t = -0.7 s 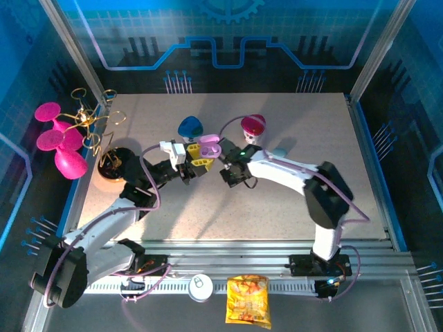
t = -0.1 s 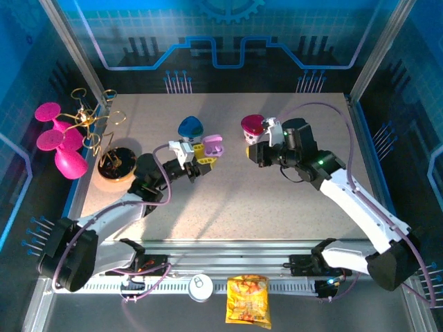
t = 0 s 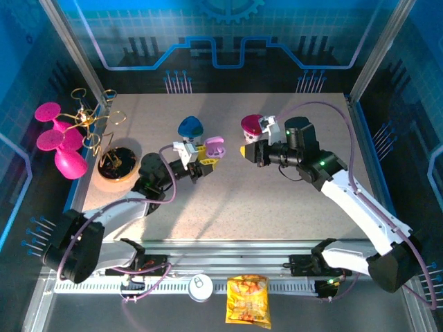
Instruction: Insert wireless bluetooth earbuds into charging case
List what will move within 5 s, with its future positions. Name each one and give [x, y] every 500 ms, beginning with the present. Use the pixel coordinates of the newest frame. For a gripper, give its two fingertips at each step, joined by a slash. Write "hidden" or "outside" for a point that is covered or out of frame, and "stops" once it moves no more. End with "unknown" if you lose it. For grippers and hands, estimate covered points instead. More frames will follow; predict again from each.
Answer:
purple earbud charging case: [215, 148] [217, 150] [218, 151] [218, 151] [219, 151] [220, 151] stops
robot's right gripper: [245, 146]/[246, 146] [219, 149]/[221, 149] [216, 150]/[218, 149] [215, 151]/[219, 149] [216, 148]/[225, 145] [222, 144]/[234, 140] [228, 129]/[237, 128] [225, 141]/[234, 139] [229, 147]/[243, 151] [224, 144]/[229, 151] [223, 144]/[224, 146]

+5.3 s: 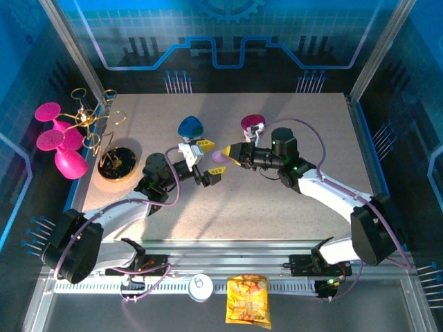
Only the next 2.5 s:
purple earbud charging case: [221, 157] [242, 170] [255, 180] [259, 184] stops
robot's left gripper: [214, 143]/[226, 165] [216, 161]/[227, 184] [215, 170]/[226, 193] [203, 159]/[219, 178] [144, 156]/[168, 161] [141, 153]/[166, 156]
robot's right gripper: [227, 149]/[228, 151] [251, 162]/[254, 164] [260, 176]/[264, 177] [266, 162]/[286, 168] [291, 157]/[316, 158] [295, 157]/[319, 158]

